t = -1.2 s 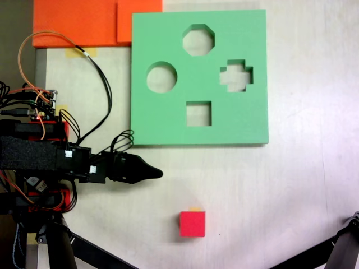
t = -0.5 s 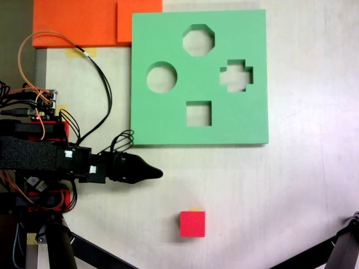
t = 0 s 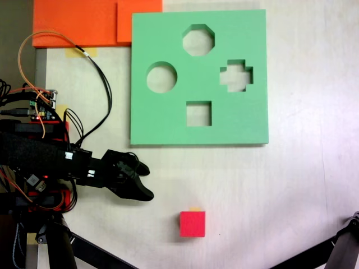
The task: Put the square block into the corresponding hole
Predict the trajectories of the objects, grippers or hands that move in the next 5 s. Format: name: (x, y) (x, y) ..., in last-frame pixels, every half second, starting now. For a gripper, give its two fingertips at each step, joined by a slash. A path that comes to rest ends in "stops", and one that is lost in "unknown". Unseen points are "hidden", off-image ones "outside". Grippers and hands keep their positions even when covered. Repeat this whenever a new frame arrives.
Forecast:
red square block: (192, 224) (192, 224) (192, 224) (192, 224) (192, 224) (193, 223) (192, 217) (185, 204) (177, 192) (175, 170) (191, 118)
black robot gripper: (149, 173)/(153, 197) (136, 169)/(134, 205) (144, 178)/(141, 223) (173, 194)/(168, 243) (188, 201)/(183, 252) (191, 206)/(185, 252) (192, 204)/(190, 230) (184, 191)/(182, 218) (176, 178)/(175, 205) (173, 155)/(173, 182) (188, 103)/(190, 131)

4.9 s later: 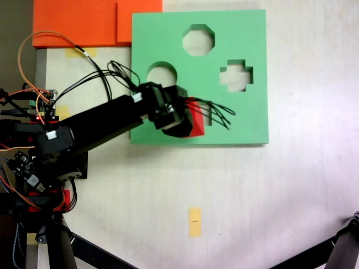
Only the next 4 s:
red square block: (190, 119) (196, 114) (196, 112) stops
black robot gripper: (187, 104)/(188, 132) (194, 99)/(195, 126) (194, 97)/(195, 124) (196, 95)/(197, 123) (195, 95)/(196, 130) (188, 102)/(191, 145) (187, 146)/(190, 162) (180, 170)/(183, 170) (167, 166)/(169, 166)

